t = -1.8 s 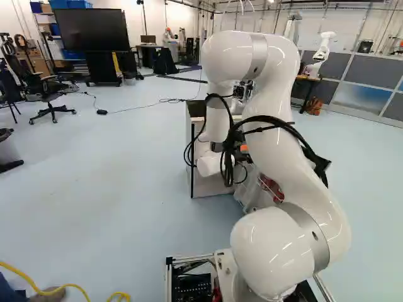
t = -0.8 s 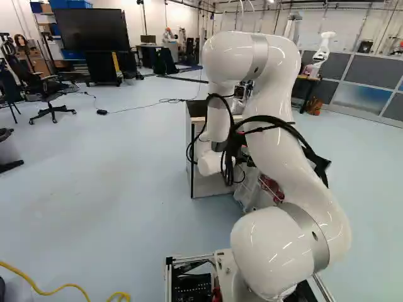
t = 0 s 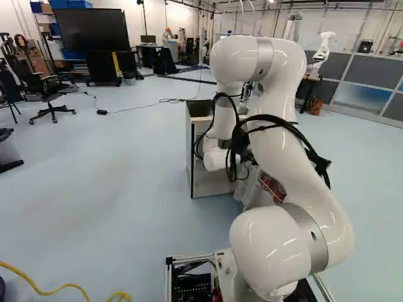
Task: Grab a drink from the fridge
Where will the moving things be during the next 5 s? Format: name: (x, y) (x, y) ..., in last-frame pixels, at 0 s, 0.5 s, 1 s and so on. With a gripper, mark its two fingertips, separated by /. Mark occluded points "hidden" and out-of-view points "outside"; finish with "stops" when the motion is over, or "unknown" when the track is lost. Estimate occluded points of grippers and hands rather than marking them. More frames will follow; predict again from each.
robot's right gripper: (256, 143)/(276, 158) (261, 144)/(280, 159) (260, 149)/(278, 164) (261, 148)/(279, 163) (264, 147)/(281, 162) (266, 147)/(282, 163) (270, 149)/(281, 160) (273, 152)/(280, 157) stops

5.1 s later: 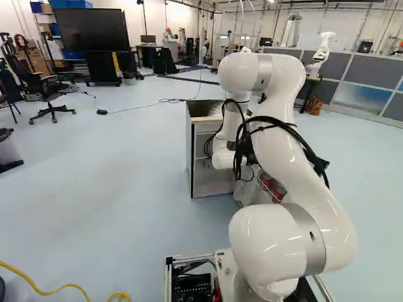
robot's right gripper: (273, 153)/(279, 159) (274, 152)/(280, 157) (273, 151)/(281, 156) (273, 151)/(280, 156) (273, 148)/(281, 153) (267, 150)/(276, 154) (256, 146)/(264, 150) (245, 143)/(253, 147) (235, 146)/(242, 150) (229, 143)/(237, 148) (224, 139)/(232, 143)

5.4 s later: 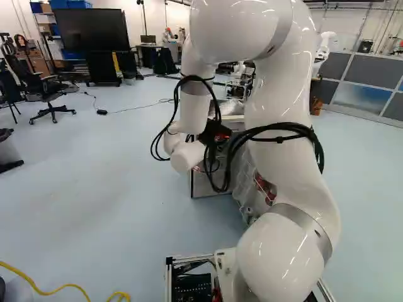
robot's right gripper: (219, 133)/(227, 137) (215, 124)/(223, 128) (210, 114)/(218, 118) (204, 106)/(212, 109) (203, 103)/(211, 105) (203, 103)/(211, 105) (204, 105)/(212, 106) (206, 103)/(214, 105) (208, 102)/(215, 103) (210, 104)/(217, 105) (213, 105)/(220, 105)

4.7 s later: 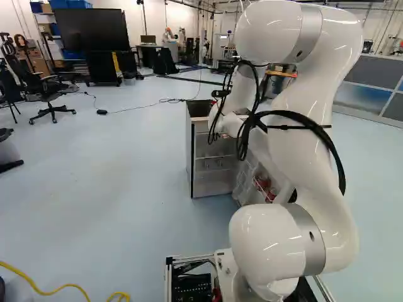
robot's right gripper: (212, 105)/(219, 105) (213, 105)/(220, 105) (212, 105)/(220, 106) (207, 106)/(227, 107) (207, 106)/(227, 107) (207, 106)/(227, 107) (206, 108)/(227, 109) (207, 111)/(229, 112) (210, 115)/(234, 116) (219, 113)/(244, 116) (234, 111)/(259, 115)

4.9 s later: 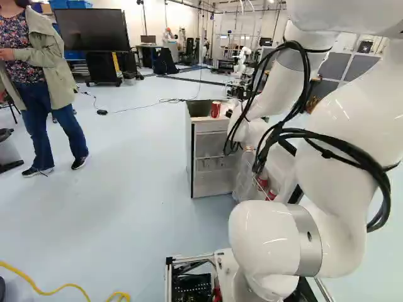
robot's right gripper: (231, 111)/(256, 115) (244, 111)/(270, 117) (255, 114)/(282, 122) (258, 115)/(285, 124) (265, 117)/(292, 127) (271, 120)/(299, 130) (277, 122)/(306, 134) (281, 129)/(309, 141) (285, 132)/(313, 145) (285, 130)/(312, 142) (283, 134)/(307, 145)

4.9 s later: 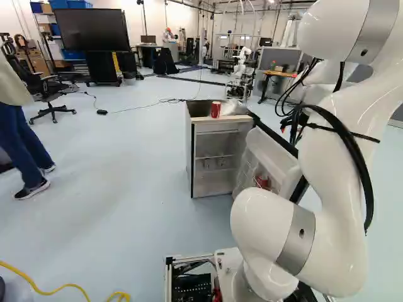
mini fridge door: (271, 179) (271, 179) (271, 179) (271, 179) (271, 179) (271, 179) (271, 179) (271, 179) (268, 180) (261, 180) (254, 181)
robot's right gripper: (283, 133)/(308, 144) (283, 138)/(306, 149) (283, 143)/(306, 155) (283, 145)/(307, 157) (285, 147)/(309, 159) (289, 151)/(314, 164) (289, 155)/(314, 169) (289, 157)/(314, 172) (285, 159)/(311, 174) (280, 160)/(306, 175) (275, 160)/(301, 175)

